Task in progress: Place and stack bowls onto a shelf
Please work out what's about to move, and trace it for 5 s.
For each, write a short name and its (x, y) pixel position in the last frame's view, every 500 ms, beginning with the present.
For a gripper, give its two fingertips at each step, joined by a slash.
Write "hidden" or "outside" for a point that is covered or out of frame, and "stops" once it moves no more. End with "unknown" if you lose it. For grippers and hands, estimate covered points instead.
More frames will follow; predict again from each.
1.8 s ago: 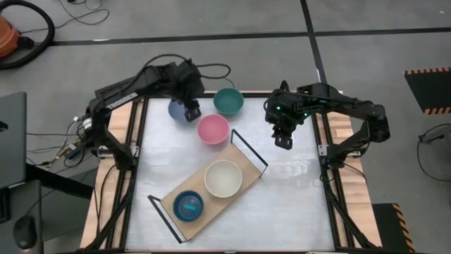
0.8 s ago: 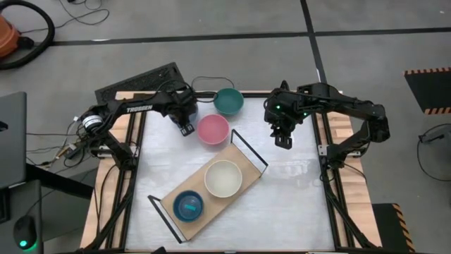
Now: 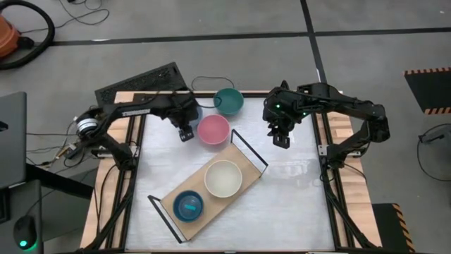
light blue bowl: (187, 114) (183, 113) (198, 130) (213, 147) (216, 158) (220, 169) (221, 174) stops
robot's left gripper: (186, 123)/(189, 131) (185, 130)/(185, 130) (193, 139)/(193, 139) (214, 170)/(214, 170) (228, 191)/(228, 191) (219, 194)/(219, 194) (225, 191)/(225, 196) (227, 177)/(228, 184) (226, 175)/(226, 175) (227, 177)/(227, 177) (219, 163)/(219, 163)
robot's right gripper: (268, 136)/(269, 129) (268, 136)/(269, 129) (268, 136)/(269, 128) (267, 125)/(269, 118) (275, 124)/(277, 117) (277, 125)/(278, 118) (278, 125)/(279, 118) (279, 125)/(279, 118) (281, 120)/(282, 113) (281, 121)/(282, 114) (262, 134)/(262, 129)

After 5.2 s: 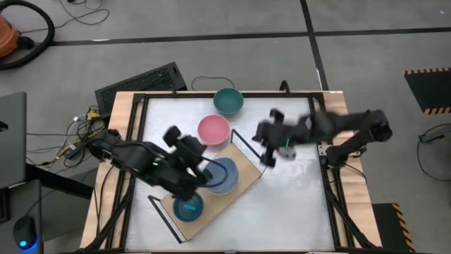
pink bowl: (213, 130) (213, 130) (213, 130) (213, 130) (212, 131) (211, 133) (214, 129) (208, 121) (212, 129) (218, 160) (219, 173)
robot's left gripper: (208, 146)/(208, 146) (196, 134)/(196, 134) (197, 133)/(197, 133) (201, 121)/(202, 127) (208, 132)/(209, 140) (205, 135)/(206, 142) (210, 139)/(208, 149) (207, 140)/(206, 143) (207, 137)/(207, 137) (211, 190)/(211, 190) (212, 187)/(212, 187)
robot's right gripper: (253, 139)/(253, 138) (233, 170)/(233, 170) (234, 175)/(234, 174) (275, 131)/(276, 128) (282, 128)/(283, 125) (276, 129)/(277, 126) (277, 132)/(279, 129) (278, 134)/(279, 131) (279, 135)/(280, 133) (282, 136)/(283, 133) (282, 139)/(283, 136)

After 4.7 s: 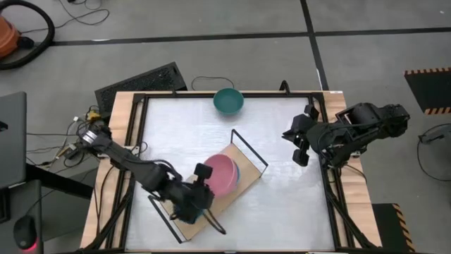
robot's left gripper: (214, 194)/(214, 194) (214, 186)/(214, 186) (216, 188)/(216, 188) (218, 184)/(216, 190) (219, 165)/(218, 173) (220, 147)/(221, 156) (220, 147)/(221, 156) (219, 147)/(221, 156) (217, 146)/(219, 155) (213, 105)/(215, 111) (202, 55)/(207, 58)
robot's right gripper: (282, 137)/(283, 134) (283, 139)/(283, 136) (283, 139)/(283, 136) (280, 140)/(281, 137) (245, 174)/(246, 172) (225, 193)/(225, 193) (228, 179)/(228, 179) (224, 186)/(224, 186) (227, 181)/(227, 181) (271, 129)/(271, 128) (279, 111)/(280, 110)

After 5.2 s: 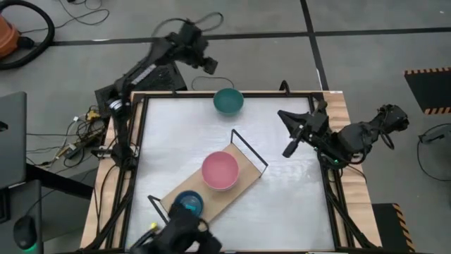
green bowl: (228, 102) (228, 102) (228, 102) (229, 103) (230, 105) (228, 115) (220, 136) (212, 157) (217, 163) (219, 167) (219, 168)
robot's left gripper: (208, 63)/(214, 66) (214, 89)/(224, 93) (213, 90)/(223, 95) (216, 98)/(222, 101) (218, 100)/(218, 100) (216, 98)/(216, 98) (196, 102)/(196, 102) (205, 142)/(205, 142) (211, 152)/(211, 152) (214, 153)/(214, 153) (214, 152)/(216, 158)
robot's right gripper: (278, 110)/(279, 109) (289, 103)/(290, 102) (291, 103)/(292, 102) (290, 104)/(291, 103) (290, 104)/(291, 103) (290, 105)/(291, 104) (290, 105)/(291, 104) (290, 104)/(291, 103) (290, 108)/(291, 107) stops

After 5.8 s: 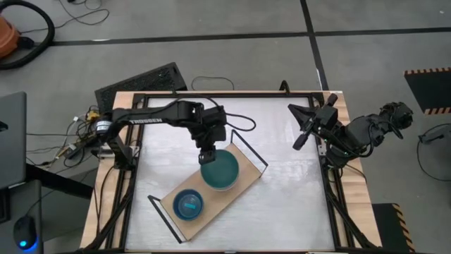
robot's left gripper: (215, 157)/(215, 157) (217, 154)/(217, 154) (213, 135)/(213, 135) (124, 84)/(124, 84) (144, 112)/(144, 112) (165, 140)/(165, 140) (173, 151)/(173, 151) (176, 154)/(176, 155) (176, 154)/(176, 154) (171, 163)/(171, 163) (173, 162)/(173, 162)
robot's right gripper: (289, 106)/(290, 104) (289, 106)/(290, 104) (291, 102)/(292, 100) (329, 85)/(329, 84) (321, 102)/(321, 101) (293, 132)/(294, 131) (287, 138)/(287, 137) stops

